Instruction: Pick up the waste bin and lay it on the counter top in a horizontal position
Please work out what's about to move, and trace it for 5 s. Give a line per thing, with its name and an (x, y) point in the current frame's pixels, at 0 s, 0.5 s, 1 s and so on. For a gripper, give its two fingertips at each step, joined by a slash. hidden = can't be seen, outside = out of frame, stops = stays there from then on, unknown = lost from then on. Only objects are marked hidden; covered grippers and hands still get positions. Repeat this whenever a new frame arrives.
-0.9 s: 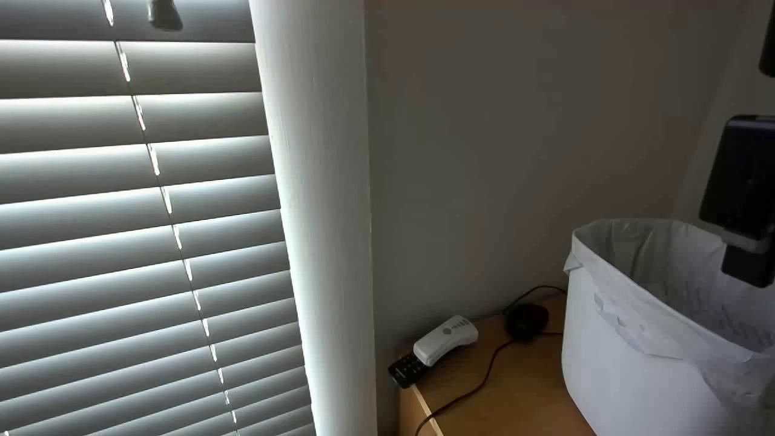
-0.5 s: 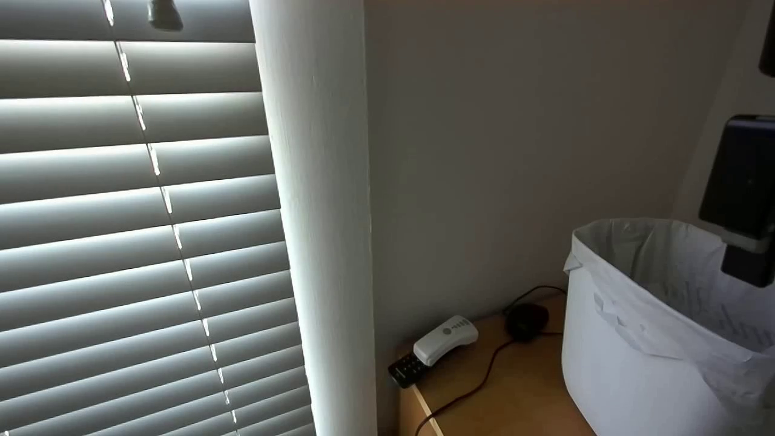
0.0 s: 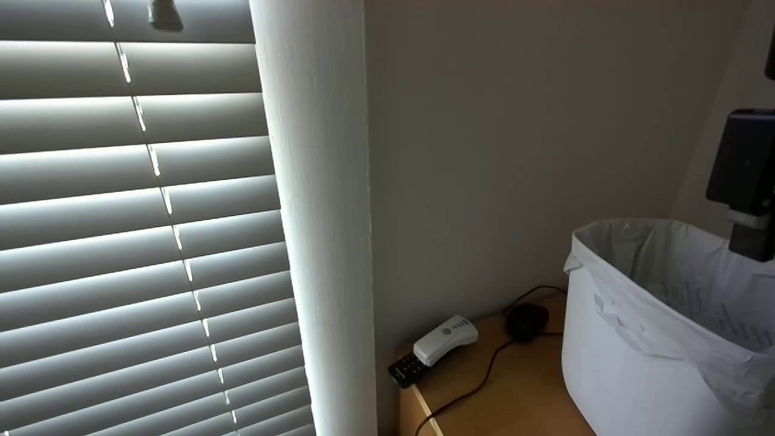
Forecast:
gripper: outside/(751, 254) outside outside/(748, 246) (717, 259)/(654, 255) (699, 276)/(637, 274) (647, 286)/(593, 280) (612, 293)/(578, 288) (599, 294)/(593, 292) (618, 290)/(614, 288) (649, 285)/(647, 281) (651, 277)/(649, 273)

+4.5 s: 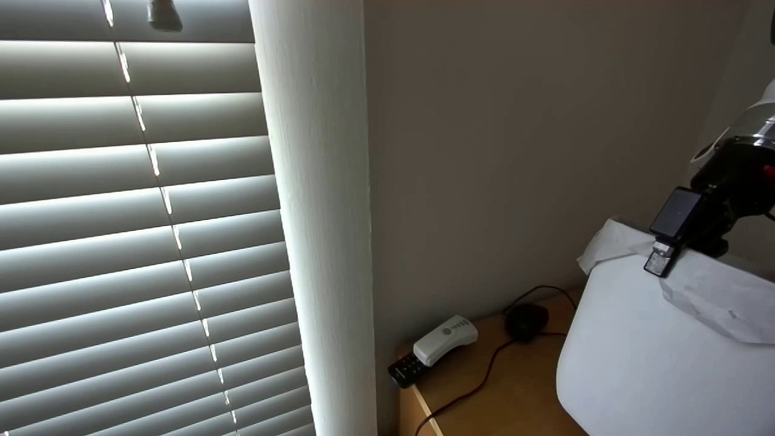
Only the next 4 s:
white waste bin with liner: (678, 351) (676, 352) (674, 353) (654, 357) (605, 384) (599, 388) stops
gripper: (651, 284)/(648, 281) (652, 277)/(649, 273) (659, 276)/(658, 271) (663, 274)/(662, 269) (662, 283)/(660, 277) (669, 297)/(663, 279) (681, 285)/(669, 244) (705, 266)/(693, 227) (719, 254)/(706, 219)

